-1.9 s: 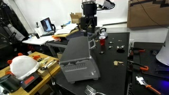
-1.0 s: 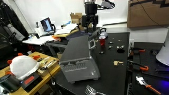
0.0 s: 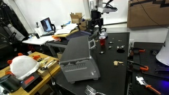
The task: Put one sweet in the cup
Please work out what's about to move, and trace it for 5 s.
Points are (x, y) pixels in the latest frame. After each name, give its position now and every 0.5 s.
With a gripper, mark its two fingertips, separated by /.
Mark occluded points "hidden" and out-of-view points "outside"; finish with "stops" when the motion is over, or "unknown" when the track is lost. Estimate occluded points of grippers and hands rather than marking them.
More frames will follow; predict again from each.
gripper: (99, 31)/(92, 34) (104, 31)/(98, 35) (107, 32)/(102, 36) (108, 34)/(104, 38) (108, 37)/(105, 41) (107, 40)/(104, 45) (106, 43)/(104, 48) (105, 46)/(104, 50) (105, 47)/(105, 52) (105, 48)/(106, 53) (104, 49)/(105, 54)

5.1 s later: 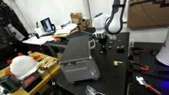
dark wrapped sweet: (102, 53) (102, 53) (102, 53) (102, 53) (102, 53) (101, 51) (98, 46) (98, 39) (99, 35) stops
gripper: (104, 49)/(105, 54) (103, 48)/(104, 54) (101, 49)/(103, 54) (101, 49)/(102, 54) (101, 51)/(102, 54) (100, 52)/(100, 53) (97, 47)/(97, 47) (98, 40)/(98, 40) (98, 36)/(98, 36) (98, 32)/(98, 32) (99, 32)/(98, 33)

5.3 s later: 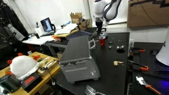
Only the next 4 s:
gripper: (99, 33)/(99, 33) (100, 34)/(100, 34) (101, 35)/(101, 36) (102, 33)/(99, 37) (102, 30)/(98, 34) (103, 26)/(98, 30) (105, 23)/(100, 27) (106, 20)/(101, 24) (108, 19)/(103, 21)

